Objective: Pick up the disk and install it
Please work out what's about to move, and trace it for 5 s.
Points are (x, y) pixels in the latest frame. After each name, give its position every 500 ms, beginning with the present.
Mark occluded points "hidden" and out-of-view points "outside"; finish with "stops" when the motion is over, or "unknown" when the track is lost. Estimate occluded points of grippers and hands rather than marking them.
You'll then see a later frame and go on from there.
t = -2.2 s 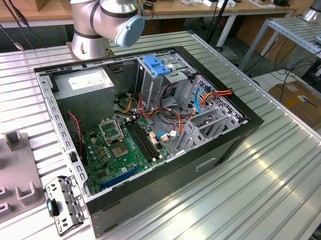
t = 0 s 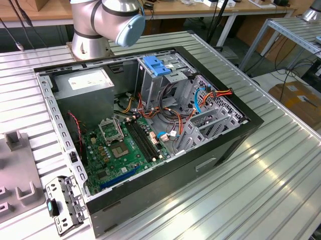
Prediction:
hard disk in blue caddy: hidden hidden hidden hidden hidden hidden (2, 71) (4, 66) (6, 61) (7, 57) (8, 53)

